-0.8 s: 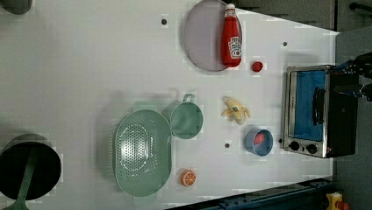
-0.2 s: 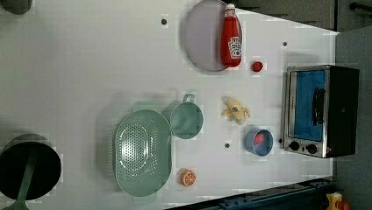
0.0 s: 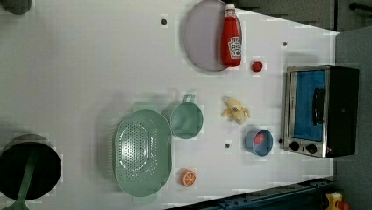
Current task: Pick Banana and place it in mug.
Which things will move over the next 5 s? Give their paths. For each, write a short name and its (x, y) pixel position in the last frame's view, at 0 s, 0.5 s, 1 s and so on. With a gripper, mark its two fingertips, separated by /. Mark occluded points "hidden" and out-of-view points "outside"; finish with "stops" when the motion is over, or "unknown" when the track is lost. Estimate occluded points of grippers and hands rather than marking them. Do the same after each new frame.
yellow peeled plush banana: (235, 110) (235, 110) (235, 110) (235, 110) (237, 106) (261, 102) (303, 103) (313, 103) (260, 111) (206, 119) (190, 120)
black two-finger gripper: outside (303, 127)/(285, 110) (263, 121)/(253, 114) (237, 118)/(231, 116) (234, 114)/(229, 112) (261, 111)/(256, 109) (301, 115)/(295, 112) (308, 117)/(302, 113) (256, 122)/(251, 119) (203, 128)/(200, 125) (199, 126)/(193, 121)

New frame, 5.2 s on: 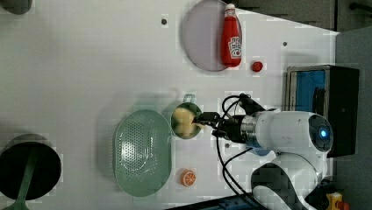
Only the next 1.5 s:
black two-finger gripper: (201, 125)/(192, 120) (240, 124)/(221, 109) (320, 113)/(306, 86) outside

